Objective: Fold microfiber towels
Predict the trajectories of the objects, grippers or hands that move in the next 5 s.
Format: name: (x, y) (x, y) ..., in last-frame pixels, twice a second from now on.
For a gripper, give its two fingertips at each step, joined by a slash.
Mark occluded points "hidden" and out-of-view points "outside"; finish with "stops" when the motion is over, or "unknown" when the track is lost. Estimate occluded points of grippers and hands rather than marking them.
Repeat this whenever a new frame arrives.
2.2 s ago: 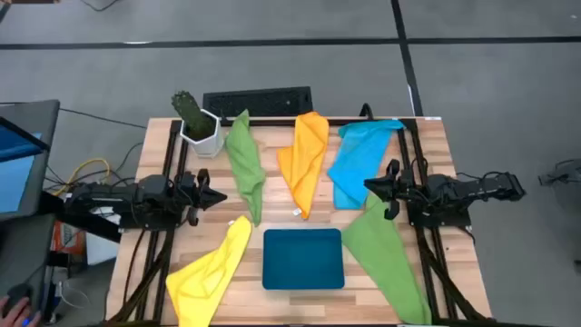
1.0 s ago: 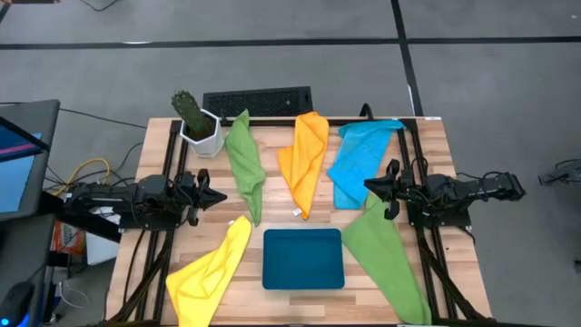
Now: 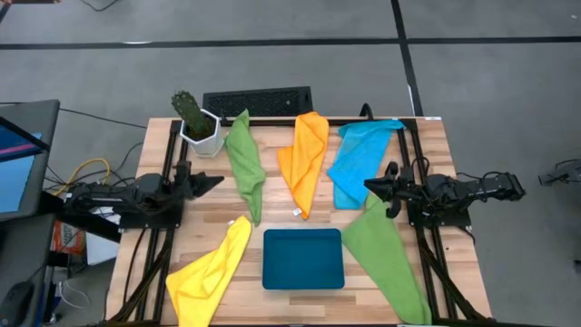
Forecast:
robot's left gripper: (225, 178)/(225, 178) (223, 169)/(223, 169) (210, 155)/(208, 155) (242, 167)/(249, 174) (261, 182)/(266, 191) (256, 178)/(260, 186) (260, 184)/(260, 184) (270, 171)/(270, 171) (274, 163)/(274, 163) stops
robot's right gripper: (364, 184)/(364, 181) (364, 182)/(364, 180) (364, 181)/(364, 180) (364, 181)/(364, 180) (364, 181)/(364, 180) (364, 181)/(364, 180) (364, 181)/(364, 180) (366, 179)/(365, 176) (349, 164)/(351, 159) (304, 165)/(309, 151) (285, 164)/(290, 151)

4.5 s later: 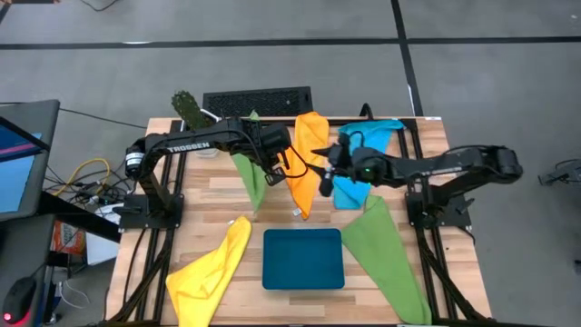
green microfiber towel: (251, 160) (251, 160) (252, 160) (253, 160) (253, 160) (255, 161) (261, 161) (262, 159) (263, 159) stops
robot's left gripper: (275, 162)/(275, 162) (277, 160)/(277, 160) (278, 159)/(278, 159) (279, 158)/(279, 158) (279, 158)/(279, 158) (275, 158)/(276, 161) (265, 176)/(270, 188) (271, 195)/(277, 205) (275, 199)/(282, 209) (275, 202)/(282, 212) (279, 203)/(281, 206)
robot's right gripper: (304, 165)/(309, 151) (285, 164)/(290, 151) (284, 160)/(288, 150) (285, 159)/(285, 157) (286, 158)/(288, 151) (290, 152)/(291, 152) (296, 147)/(296, 146) stops

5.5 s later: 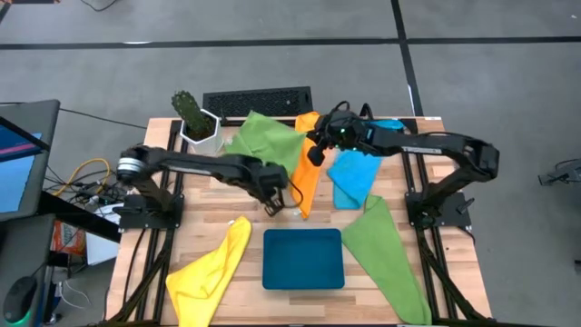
green microfiber towel: (266, 148) (273, 142) (289, 139) (305, 143) (302, 147) (300, 153) (299, 156) (301, 155) (304, 153) (311, 147) (318, 149)
robot's left gripper: (270, 193)/(270, 193) (233, 147)/(233, 147) (219, 101)/(219, 101) (234, 104)/(234, 105) (269, 113)/(272, 122) (289, 125)/(289, 134) (282, 134)/(281, 142) (285, 159)/(283, 168) (284, 164)/(286, 174) (299, 155)/(305, 165) (299, 154)/(307, 163)
robot's right gripper: (306, 133)/(306, 133) (327, 121)/(327, 120) (334, 100)/(335, 99) (328, 92)/(328, 92) (325, 112)/(325, 111) (319, 125)/(319, 124) (318, 127)/(318, 126) (317, 126)/(318, 125) (321, 118)/(321, 117) (323, 106)/(323, 105) (342, 103)/(343, 102)

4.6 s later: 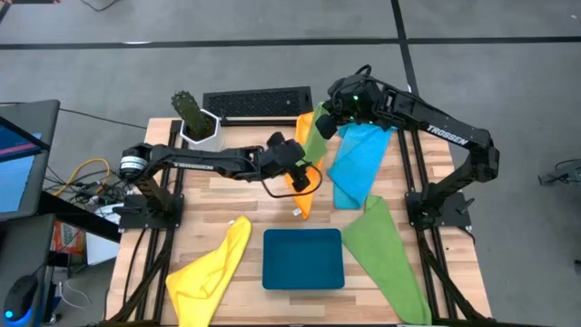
green microfiber towel: (313, 145) (320, 150) (323, 152) (324, 153) (324, 153) (319, 155) (309, 159) stops
robot's left gripper: (303, 153)/(310, 163) (299, 152)/(306, 161) (319, 156)/(326, 165) (327, 147)/(334, 156) (329, 148)/(332, 153) (307, 153)/(307, 153) (269, 135)/(269, 135) (273, 145)/(275, 148) (314, 161)/(313, 170) (324, 162)/(320, 170) (321, 162)/(315, 169)
robot's right gripper: (322, 105)/(322, 104) (349, 110)/(350, 109) (335, 128)/(336, 127) (332, 124)/(333, 123) (334, 124)/(335, 123) (348, 134)/(348, 133) (314, 166)/(314, 165) (336, 140)/(336, 140) stops

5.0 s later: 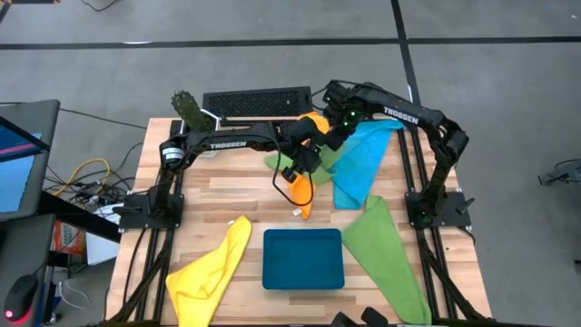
robot's left gripper: (321, 162)/(315, 169) (314, 149)/(315, 156) (320, 159)/(319, 163) (318, 160)/(316, 163) (319, 154)/(316, 156) (312, 147)/(310, 150) (319, 151)/(316, 154) (315, 160)/(313, 163) (317, 172)/(314, 175) (314, 165)/(312, 168) (269, 151)/(268, 155)
robot's right gripper: (337, 140)/(337, 139) (335, 141)/(336, 141) (335, 145)/(335, 144) (334, 150)/(334, 150) (335, 153)/(336, 152) (327, 157)/(328, 156) (329, 155)/(329, 154) (327, 154)/(328, 153) (329, 158)/(329, 157) stops

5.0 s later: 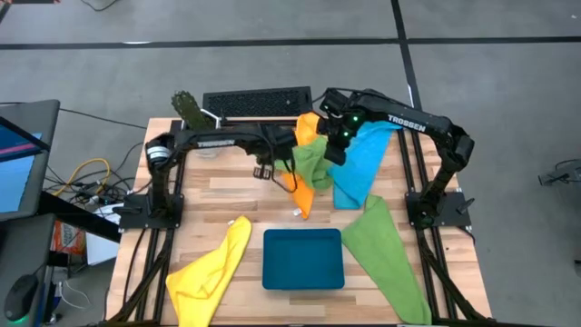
green microfiber towel: (309, 162) (302, 156) (296, 151) (290, 148) (290, 151) (290, 151) (290, 151) (289, 151) (288, 147) (287, 122) (286, 96)
robot's left gripper: (269, 151)/(268, 155) (237, 133)/(237, 133) (204, 119)/(204, 119) (255, 128)/(258, 133) (279, 135)/(280, 144) (268, 153)/(270, 161) (272, 156)/(274, 164) (271, 154)/(272, 157) (258, 157)/(258, 157) (228, 101)/(228, 101) (230, 43)/(230, 43)
robot's right gripper: (325, 159)/(325, 158) (306, 168)/(306, 167) (319, 120)/(319, 119) (304, 161)/(304, 160) (304, 163)/(305, 162) (304, 160)/(304, 160) (303, 161)/(303, 160) (303, 161)/(303, 160) (308, 156)/(308, 155) (309, 122)/(309, 122) (314, 50)/(314, 49)

